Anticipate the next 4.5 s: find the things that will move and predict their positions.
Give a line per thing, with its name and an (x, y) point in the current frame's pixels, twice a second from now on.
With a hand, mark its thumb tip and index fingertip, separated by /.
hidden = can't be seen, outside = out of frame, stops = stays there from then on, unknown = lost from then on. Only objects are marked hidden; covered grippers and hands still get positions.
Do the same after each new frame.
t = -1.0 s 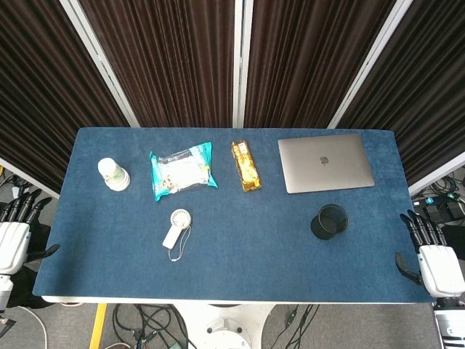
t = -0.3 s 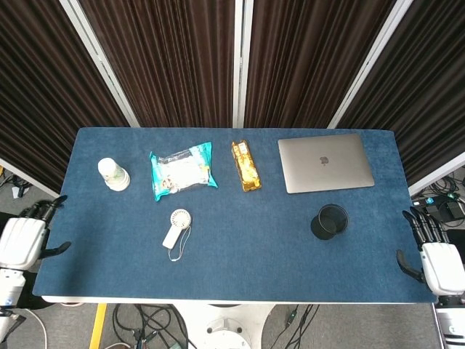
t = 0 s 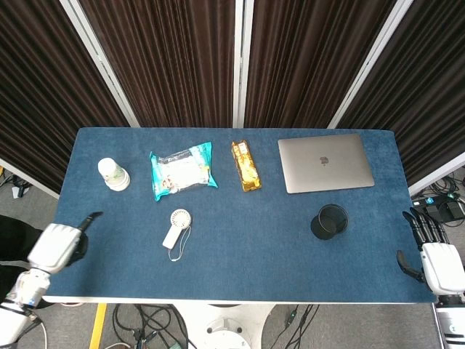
left robot hand: (84, 240)/(102, 213) (142, 257)/(165, 236) (155, 254)/(181, 229) (156, 252)/(178, 227) (155, 253)/(176, 228) (154, 253)/(176, 228) (155, 254)/(177, 229) (155, 251)/(176, 226) (139, 234)/(154, 211) (92, 218)/(100, 193)

